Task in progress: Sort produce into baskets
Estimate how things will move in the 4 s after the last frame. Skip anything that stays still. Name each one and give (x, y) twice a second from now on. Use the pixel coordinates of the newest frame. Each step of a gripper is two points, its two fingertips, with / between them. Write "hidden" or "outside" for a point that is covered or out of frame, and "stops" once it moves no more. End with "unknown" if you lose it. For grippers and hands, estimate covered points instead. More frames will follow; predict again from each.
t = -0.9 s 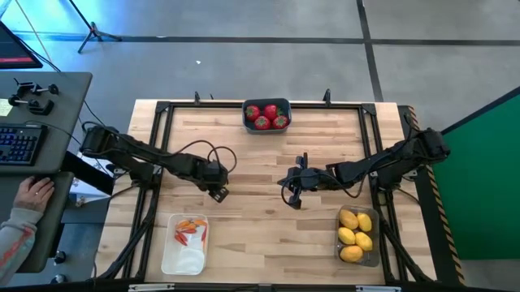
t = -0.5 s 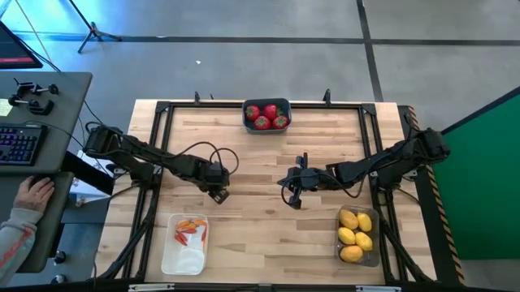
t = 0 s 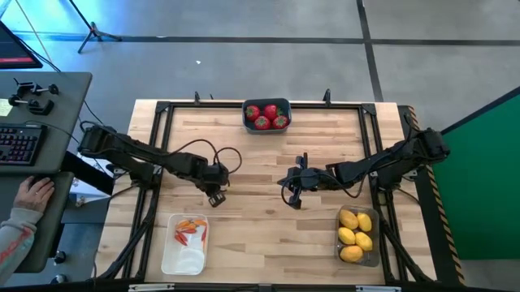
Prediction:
robot's left gripper: (217, 190)/(217, 191) (213, 205)/(213, 205) (192, 224)/(192, 224) (189, 228)/(188, 230) (191, 227)/(190, 232) (203, 213)/(203, 213) (225, 189)/(225, 189) (222, 174)/(222, 174) (214, 164)/(214, 164)
robot's right gripper: (278, 182)/(278, 182) (278, 182)/(278, 182) (278, 180)/(278, 180) (278, 180)/(278, 180) (278, 180)/(278, 180) (278, 176)/(278, 176) (277, 166)/(277, 166) (278, 160)/(278, 160) (299, 156)/(299, 156)

